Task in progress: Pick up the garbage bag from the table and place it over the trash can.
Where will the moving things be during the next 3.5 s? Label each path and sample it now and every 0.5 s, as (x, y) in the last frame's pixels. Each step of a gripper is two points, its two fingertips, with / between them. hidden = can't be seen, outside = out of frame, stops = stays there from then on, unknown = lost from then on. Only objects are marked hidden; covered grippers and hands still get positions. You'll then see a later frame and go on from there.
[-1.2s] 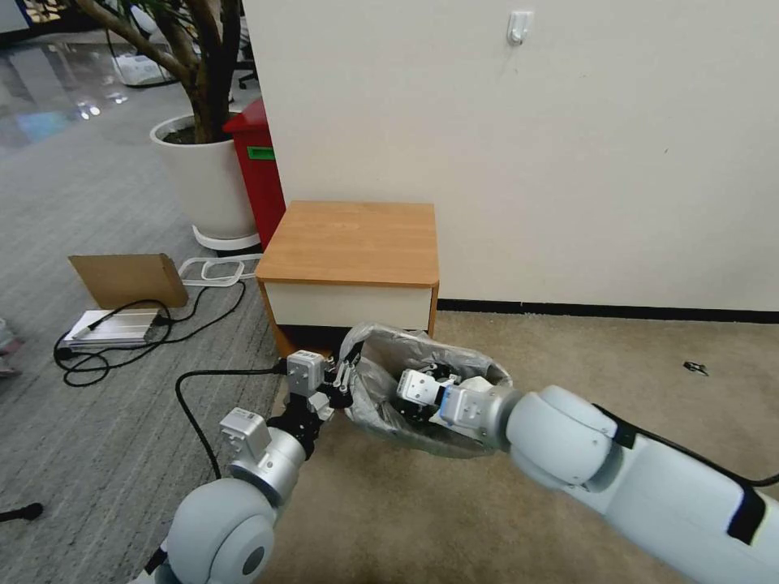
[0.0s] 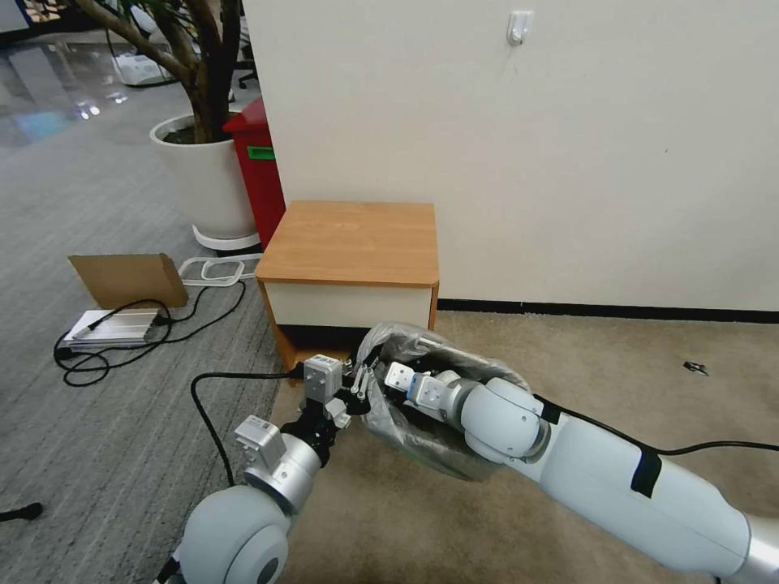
translucent gray garbage bag: (439, 400) (424, 412) (409, 423) (414, 459) (415, 484) stops
small rectangular trash can: (438, 404) (424, 415) (409, 427) (413, 462) (414, 487) stops
robot's left gripper: (376, 338)/(382, 340) (359, 343)/(364, 343) (344, 382)/(349, 381) (345, 433)/(350, 431) (341, 449)/(352, 446) (321, 439)/(357, 431) (222, 373)/(280, 380) (215, 412)/(272, 427)
robot's right gripper: (388, 373)/(388, 373) (382, 377)/(382, 378) (421, 350)/(421, 351) (514, 353)/(483, 357) (552, 362)/(492, 362) (549, 362)/(489, 361) (576, 382)/(516, 379) (587, 392)/(527, 386)

